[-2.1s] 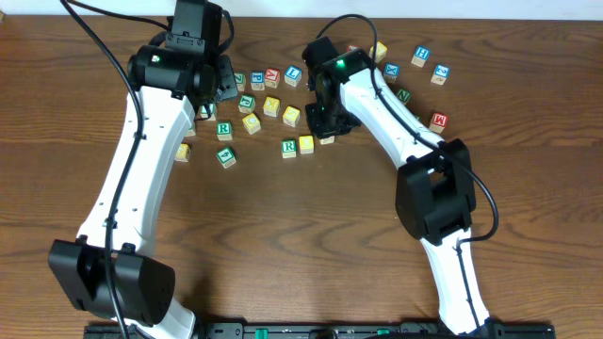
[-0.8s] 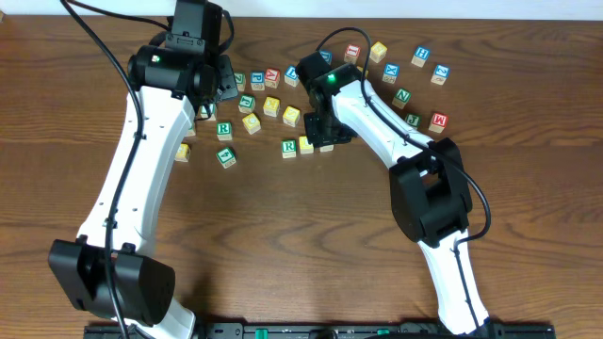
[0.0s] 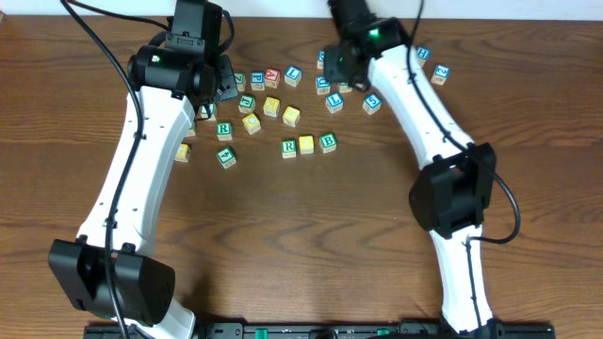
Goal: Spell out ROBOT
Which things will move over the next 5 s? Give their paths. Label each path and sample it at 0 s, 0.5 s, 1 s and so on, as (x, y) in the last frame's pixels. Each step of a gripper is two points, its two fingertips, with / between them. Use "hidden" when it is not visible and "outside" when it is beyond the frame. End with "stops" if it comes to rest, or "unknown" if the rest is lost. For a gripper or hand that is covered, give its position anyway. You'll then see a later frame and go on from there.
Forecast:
yellow O block: hidden (360, 76) (360, 76) hidden hidden hidden (367, 68) (367, 101) (356, 118) (344, 136) (344, 137)
robot's right gripper: (333, 69)/(353, 70) (346, 54)/(364, 60) (353, 61)/(369, 67) (354, 65)/(369, 71) (356, 71)/(367, 76) (358, 70)/(367, 74) (363, 62)/(373, 64) (360, 99)/(370, 99) (339, 133)/(348, 132) (338, 136)/(349, 135) (336, 139)/(355, 136)

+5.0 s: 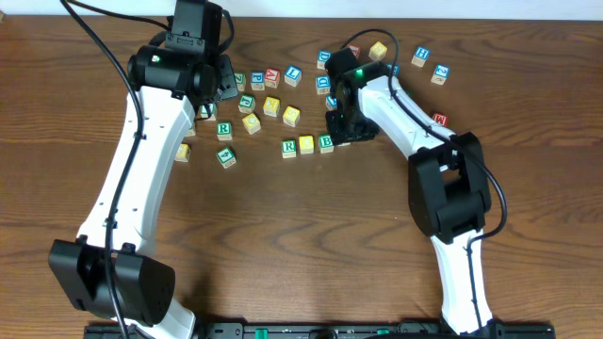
blue T block: hidden (343, 87) (343, 87) (343, 87) (343, 87) hidden hidden (363, 97) (369, 121) (363, 132) (358, 135)
robot's right gripper: (336, 139)/(355, 136) (332, 73)/(354, 74) (336, 64)/(356, 67) (338, 66)/(356, 69) (338, 72)/(352, 75) (340, 78)/(349, 79) (342, 78)/(352, 80) (365, 91)/(374, 91) (363, 112)/(372, 112) (356, 125)/(365, 125) (351, 131)/(363, 130)

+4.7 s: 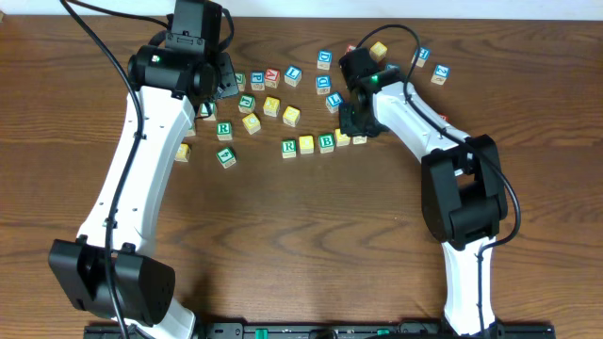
robot's left gripper: (196, 86)/(222, 79) (195, 86)/(222, 79) (195, 86)/(222, 79) (207, 101)/(223, 96) (238, 114)/(240, 114) (258, 126)/(260, 126) (266, 137)/(268, 137) (274, 140)/(275, 140) (275, 139)/(276, 139) (278, 141)/(280, 140) (291, 138)/(293, 138)
robot's right gripper: (353, 129)/(362, 128) (351, 132)/(364, 131) (346, 120)/(364, 119) (332, 115)/(345, 114) (346, 117)/(355, 117) (365, 118)/(374, 119) (372, 128)/(381, 129) (374, 136)/(385, 136) stops

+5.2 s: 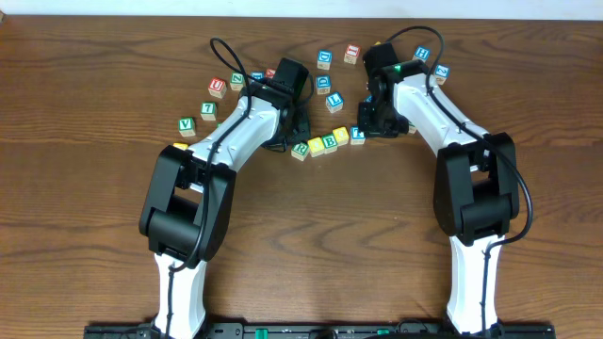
robot's left gripper: (292, 137)/(293, 137) (271, 144)/(273, 144) (284, 148)/(286, 148) (287, 149)/(289, 149) (295, 152)/(296, 152) (291, 144)/(293, 144) (253, 110)/(255, 110) (193, 108)/(194, 108) stops
robot's right gripper: (370, 133)/(379, 133) (372, 130)/(381, 130) (372, 130)/(382, 131) (372, 130)/(382, 131) (371, 130)/(382, 131) (371, 122)/(381, 121) (358, 104)/(361, 104) (347, 112)/(347, 112) (335, 118)/(335, 118) (338, 125)/(338, 125) (342, 133)/(342, 133)

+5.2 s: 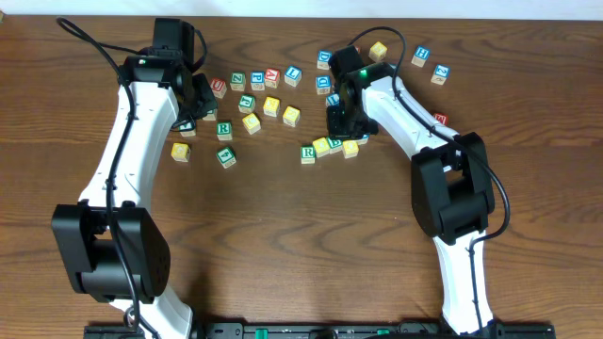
robot's right gripper: (343, 136)/(343, 136) (343, 136)/(343, 136) (333, 119)/(335, 119) (329, 131)/(329, 131) (336, 138)/(336, 138) (327, 119)/(328, 119) (314, 129)/(314, 129) (320, 137)/(320, 137) (323, 138)/(323, 138) (345, 123)/(346, 123) (353, 122)/(354, 122)

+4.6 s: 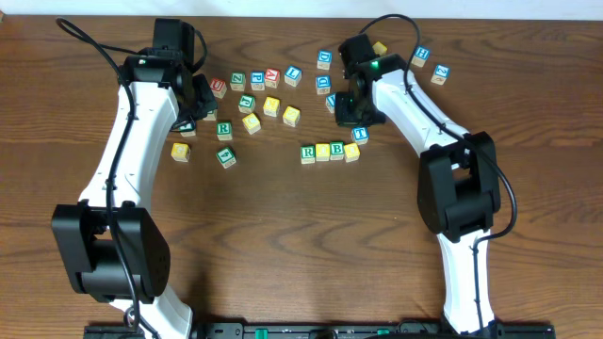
blue T block: (360, 136) (360, 136) (363, 142) (364, 146) (365, 147) (365, 147) (365, 147) (365, 147) (365, 147) hidden hidden
robot's left gripper: (191, 112)/(193, 111) (191, 112)/(193, 111) (191, 112)/(193, 111) (191, 112)/(193, 111) (192, 113)/(194, 112) (219, 120)/(220, 120) (231, 117)/(232, 117) (208, 115)/(209, 114) (200, 115)/(202, 115) stops
robot's right gripper: (350, 121)/(351, 121) (353, 124)/(355, 124) (357, 131)/(358, 131) (362, 135)/(363, 135) (373, 121)/(373, 121) (381, 137)/(381, 137) (367, 134)/(367, 134) (353, 157)/(353, 157) (351, 160)/(351, 160) stops

